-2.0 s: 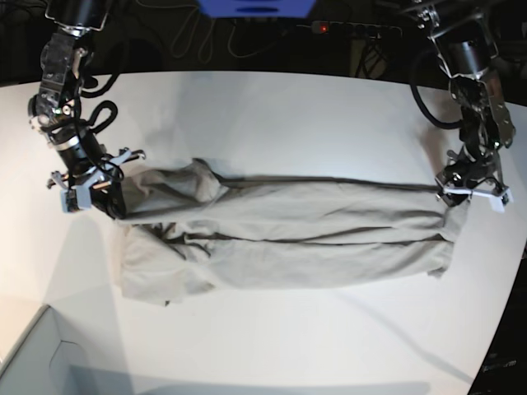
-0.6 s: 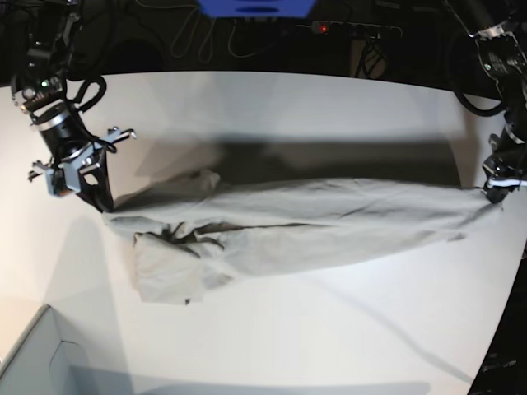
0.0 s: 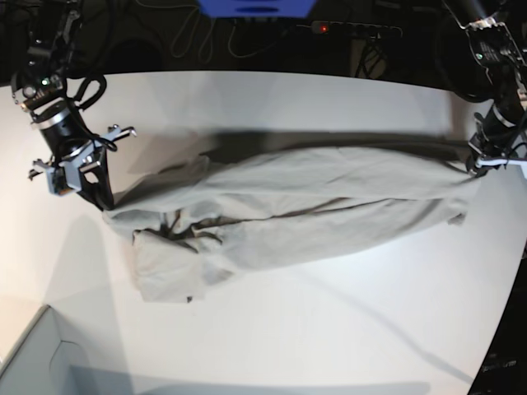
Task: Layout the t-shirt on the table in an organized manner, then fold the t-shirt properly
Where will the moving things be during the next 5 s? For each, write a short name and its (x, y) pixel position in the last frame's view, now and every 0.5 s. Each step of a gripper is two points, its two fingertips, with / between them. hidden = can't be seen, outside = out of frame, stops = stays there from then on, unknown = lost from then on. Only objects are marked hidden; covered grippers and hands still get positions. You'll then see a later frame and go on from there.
light grey t-shirt: (280, 214) (278, 253) (268, 346) (237, 373) (240, 342) (252, 297) (263, 251) stops
robot's left gripper: (475, 171)/(475, 172) (499, 265)/(498, 266) outside outside outside (458, 195)/(457, 196) (477, 191)/(477, 191) (478, 200)/(478, 201) stops
robot's right gripper: (110, 206)/(107, 207) (102, 257)/(100, 258) outside outside (70, 365)/(68, 366) (79, 200)/(77, 200) (103, 217)/(101, 218) (114, 236)/(94, 243) (120, 206)/(95, 213) (140, 197)/(117, 204) (139, 205)/(118, 211)

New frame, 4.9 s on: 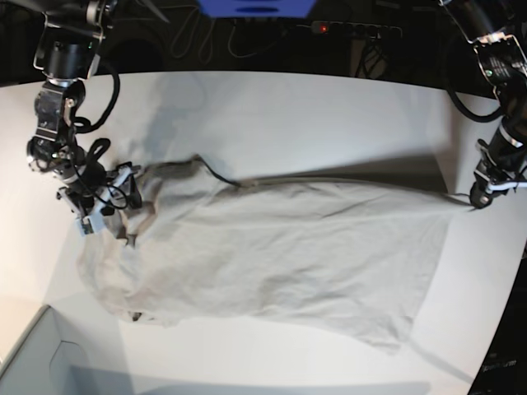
light grey t-shirt: (263, 249) (263, 249) (257, 240) (256, 236) (255, 231) stops
robot's left gripper: (479, 203)/(478, 204) (480, 207)/(479, 208) (477, 184)/(476, 185) (478, 158)/(477, 158) (473, 141)/(472, 141) (469, 183)/(468, 183) (452, 228)/(452, 229) (443, 232)/(442, 233) (439, 228)/(438, 229) (444, 228)/(428, 242) (439, 191)/(417, 209)
robot's right gripper: (138, 206)/(115, 212) (131, 198)/(130, 198) (60, 174)/(58, 175) (53, 112)/(52, 112) (53, 98)/(52, 99) (53, 191)/(51, 191) (89, 242)/(88, 242) (125, 261)/(123, 262) (122, 275)/(121, 276) (119, 269)/(103, 273) (84, 227)/(63, 230)

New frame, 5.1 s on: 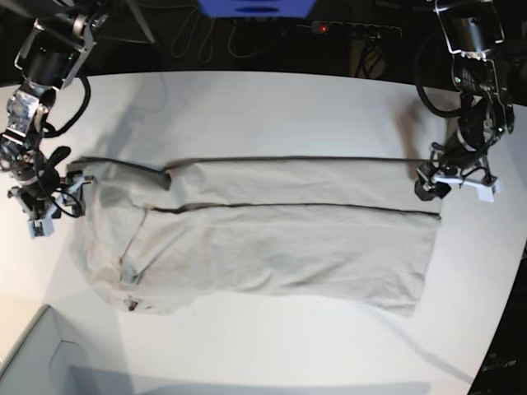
light grey t-shirt: (254, 230) (252, 228) (251, 226) (248, 222) (250, 217) (241, 189) (240, 193) (239, 214) (237, 241) (235, 267) (236, 230)
robot's left gripper: (443, 177)/(422, 196) (448, 172)/(429, 192) (436, 179)/(435, 180) (445, 181)/(444, 182) (478, 199)/(477, 200) (471, 176)/(470, 177) (451, 131)/(450, 132) (460, 265)/(459, 266) outside (439, 336)/(438, 337) (445, 187)/(444, 189)
robot's right gripper: (82, 214)/(62, 216) (77, 199)/(57, 201) (85, 176)/(66, 178) (58, 179)/(55, 179) (41, 222)/(38, 223) (37, 167)/(34, 168) (41, 140)/(38, 141) (29, 284)/(25, 284) outside (16, 318)/(13, 318) (55, 162)/(52, 162)

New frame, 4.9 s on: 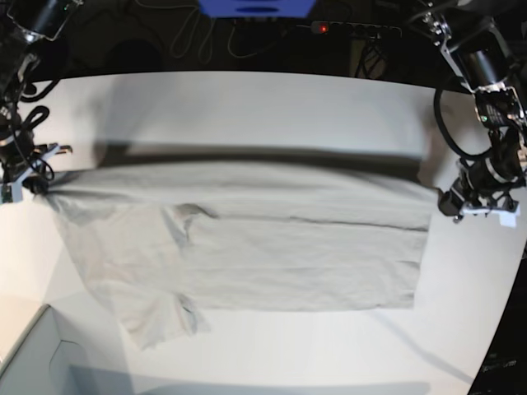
light grey t-shirt: (235, 239) (241, 203) (245, 188) (245, 183) stops
robot's left gripper: (447, 213)/(446, 215) (439, 134)/(438, 136) (457, 124)/(456, 125) (460, 118)/(456, 125) (492, 144)/(479, 160) (495, 226)/(477, 255) (466, 245)/(441, 267) (437, 248)/(407, 264) (447, 239)/(418, 255) (430, 239)/(420, 242) (418, 248)/(417, 248)
robot's right gripper: (44, 195)/(41, 195) (64, 114)/(61, 114) (56, 112)/(53, 113) (64, 100)/(54, 101) (29, 138)/(8, 138) (79, 256)/(58, 256) (101, 246)/(82, 245) (110, 231)/(96, 232) (106, 230)/(104, 230) (106, 230)/(104, 230) (96, 241)/(95, 242)

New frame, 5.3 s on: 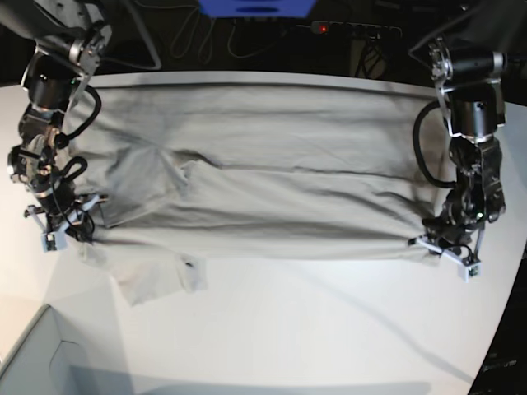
light grey t-shirt: (249, 179) (249, 156) (249, 140) (246, 134) (245, 133) (245, 133) (245, 133) (245, 133) (245, 133) (244, 132) (245, 128)
robot's left gripper: (435, 248)/(434, 249) (451, 212)/(450, 212) (464, 171)/(463, 172) (451, 154)/(450, 154) (451, 144)/(445, 148) (455, 131)/(434, 150) (455, 138)/(435, 157) (456, 138)/(435, 157) (456, 138)/(435, 158) (456, 139)/(435, 158) (455, 143)/(435, 163)
robot's right gripper: (89, 240)/(87, 241) (76, 210)/(74, 210) (78, 161)/(76, 162) (82, 137)/(80, 138) (89, 134)/(72, 136) (89, 140)/(72, 143) (53, 174)/(34, 175) (115, 226)/(92, 233) (145, 216)/(126, 222) (98, 230)/(97, 230) (73, 159)/(72, 159)

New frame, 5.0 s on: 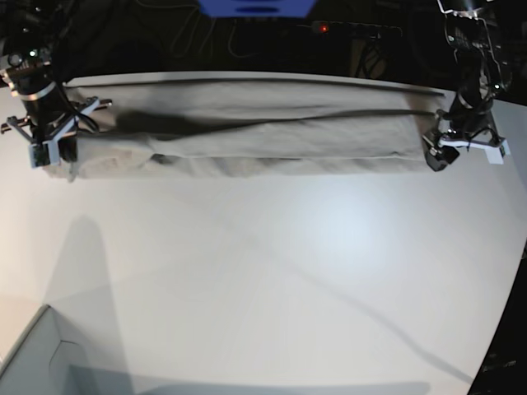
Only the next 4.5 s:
light grey t-shirt: (245, 128) (245, 128) (239, 130) (241, 132) (243, 132) (245, 135) (262, 165) (226, 167) (216, 166) (212, 165)
robot's left gripper: (455, 143)/(435, 163) (456, 143)/(435, 163) (454, 143)/(433, 163) (442, 139)/(419, 156) (447, 117)/(423, 133) (430, 133)/(428, 134) (442, 194)/(439, 195) (307, 202)/(303, 202) (258, 199)/(254, 198) (245, 183)/(242, 182)
robot's right gripper: (73, 159)/(72, 159) (74, 134)/(73, 134) (74, 139)/(73, 139) (87, 145)/(86, 145) (88, 145)/(87, 145) (90, 150)/(89, 150) (112, 159)/(111, 159) stops

